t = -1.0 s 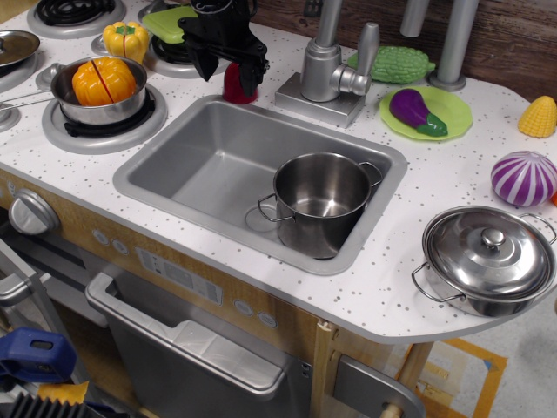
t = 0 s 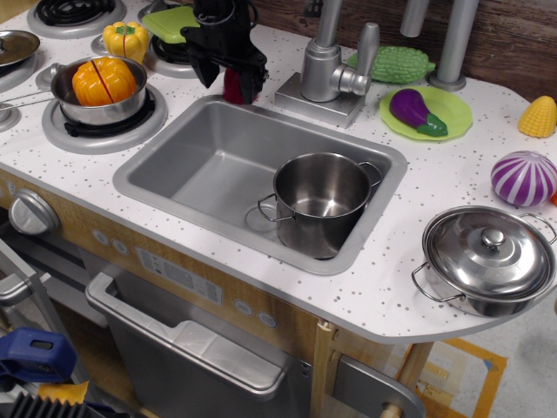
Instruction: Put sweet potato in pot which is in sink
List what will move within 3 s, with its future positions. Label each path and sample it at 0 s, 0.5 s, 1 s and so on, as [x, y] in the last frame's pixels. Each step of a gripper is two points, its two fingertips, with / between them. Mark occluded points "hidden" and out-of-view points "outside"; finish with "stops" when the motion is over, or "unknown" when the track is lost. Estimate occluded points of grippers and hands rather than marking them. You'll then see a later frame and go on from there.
dark red sweet potato: [240, 83] [240, 83] [239, 83] [235, 83] [260, 98] [292, 116] [312, 126]
black gripper: [207, 88]/[249, 103] [212, 85]/[252, 99] [215, 84]/[252, 99] [214, 88]/[248, 102] [238, 106]/[277, 117] [268, 127]/[314, 134] [285, 139]/[336, 145]

